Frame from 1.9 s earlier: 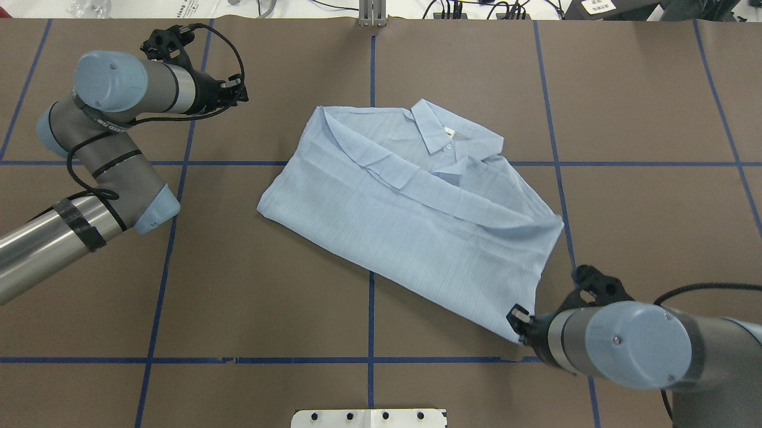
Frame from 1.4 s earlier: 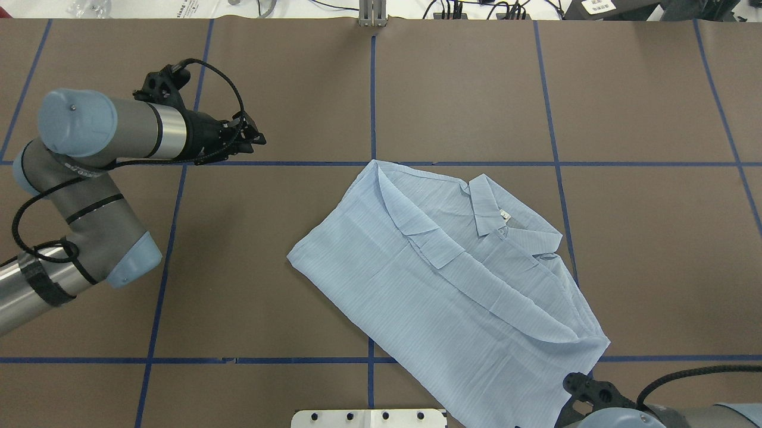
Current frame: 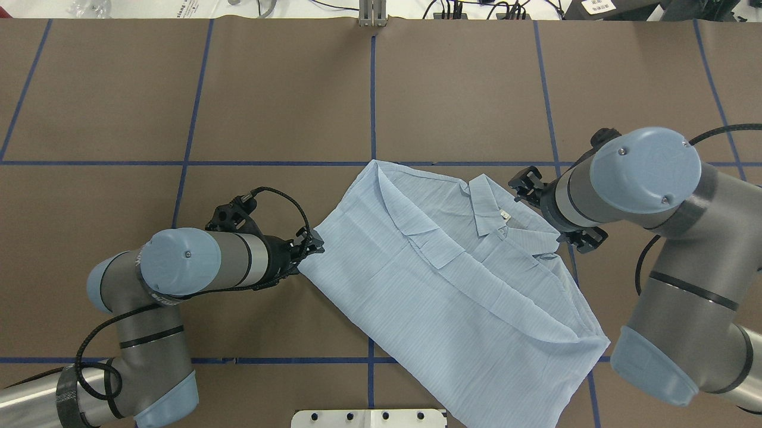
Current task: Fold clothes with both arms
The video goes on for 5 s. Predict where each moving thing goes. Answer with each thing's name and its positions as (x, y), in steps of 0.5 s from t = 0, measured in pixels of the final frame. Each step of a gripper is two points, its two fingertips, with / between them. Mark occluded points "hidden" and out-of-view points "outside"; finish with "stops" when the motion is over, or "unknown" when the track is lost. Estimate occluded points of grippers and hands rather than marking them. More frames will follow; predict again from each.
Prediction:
light blue collared shirt: (460, 291) (460, 291) (459, 291) (447, 282) (405, 251) (367, 222) stops
robot's left gripper: (298, 267)/(321, 248) (298, 275)/(319, 257) (300, 273)/(313, 262) (294, 235)/(294, 234) (276, 140)/(277, 140) (283, 102)/(284, 102) (249, 100)/(268, 92) (199, 115)/(218, 109) (180, 123)/(200, 117) (173, 127)/(194, 121) (172, 127)/(193, 121)
robot's right gripper: (521, 201)/(560, 237) (522, 186)/(559, 223) (517, 176)/(552, 212) (520, 172)/(554, 208) (515, 169)/(549, 205) (482, 161)/(516, 197) (436, 182)/(475, 212) (398, 250)/(446, 252) (388, 285)/(430, 264) (385, 299)/(422, 271) (383, 300)/(419, 272)

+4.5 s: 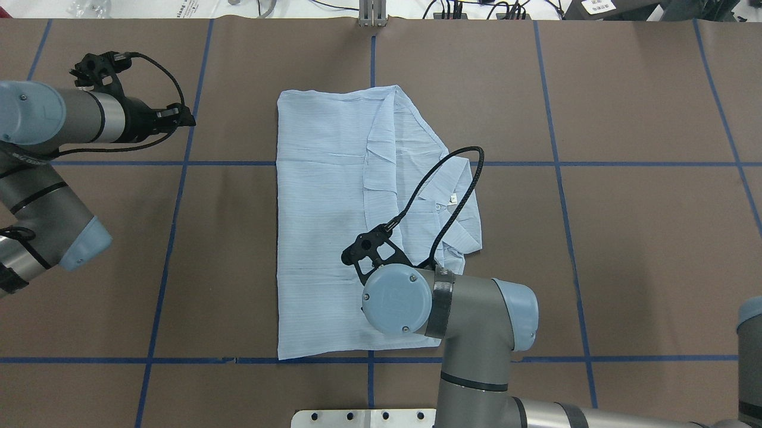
robot's right gripper: (384, 299)/(421, 271) (384, 300)/(419, 272) (424, 291)/(459, 262) (480, 296)/(516, 267) (463, 292)/(504, 267) (424, 300)/(472, 313) (416, 304)/(447, 339) (419, 300)/(442, 333) (425, 306)/(446, 334) (426, 309)/(447, 336) (427, 312)/(446, 336)

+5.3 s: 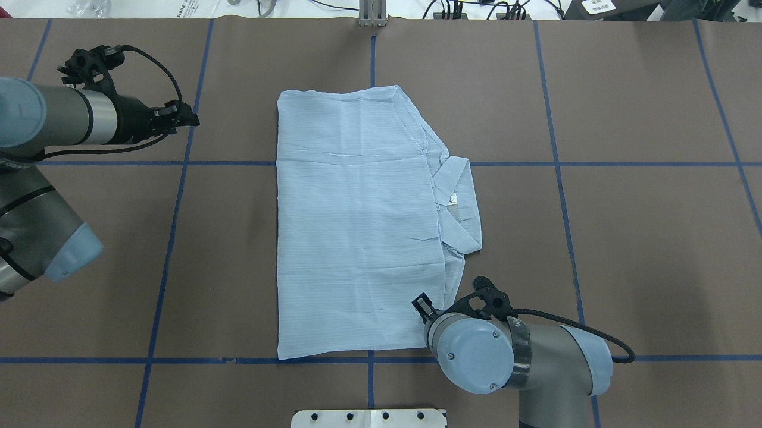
robot's left gripper: (176, 128)/(197, 120) (176, 128)/(198, 120) (176, 128)/(198, 120) (203, 154)/(223, 141) (250, 260)/(267, 244) (266, 325)/(285, 309) (271, 355)/(290, 340) (273, 356)/(287, 344) stops
robot's right gripper: (426, 313)/(445, 337) (430, 321)/(438, 331) (433, 326)/(434, 326) (433, 325)/(433, 326) (431, 335)/(432, 336) stops

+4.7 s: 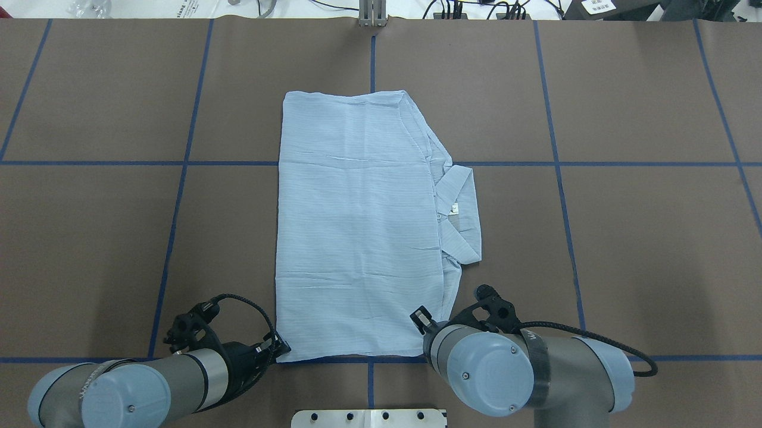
light blue collared shirt: (368, 228) (368, 228) (368, 229) (373, 242) (373, 217) (373, 192) (371, 186) stops
robot's left gripper: (277, 354)/(288, 345) (280, 353)/(287, 347) (289, 349)/(289, 349) (291, 342)/(291, 342) (277, 241)/(277, 241) (271, 162)/(271, 162) (274, 133)/(275, 132) (270, 111)/(270, 110) (236, 95)/(263, 73) (208, 90)/(242, 72) (85, 75)/(124, 76)
robot's right gripper: (430, 335)/(431, 336) (431, 335)/(431, 336) (430, 335)/(431, 335) (444, 317)/(445, 318) (446, 230)/(447, 232) (434, 159)/(435, 160) (419, 137)/(420, 138) (417, 125)/(418, 126) (418, 69)/(443, 90) (481, 58)/(518, 79) (624, 53)/(673, 61)

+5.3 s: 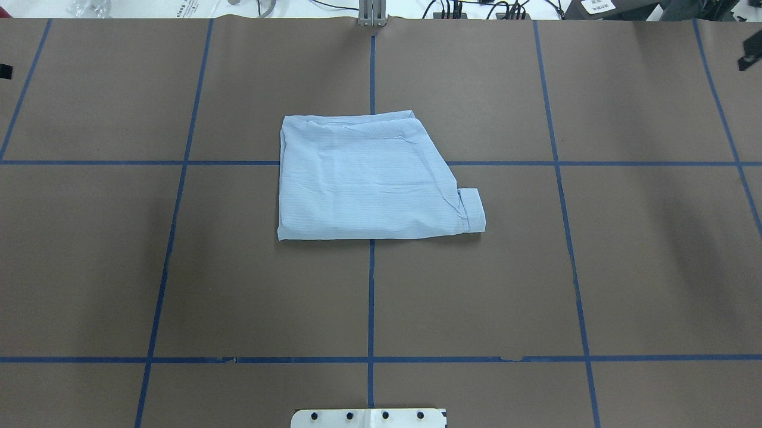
robot's left gripper: outside/(11, 73) outside outside outside outside outside outside outside outside stops
robot's right gripper: (740, 66)/outside outside outside outside outside outside outside (760, 156)/outside outside outside outside

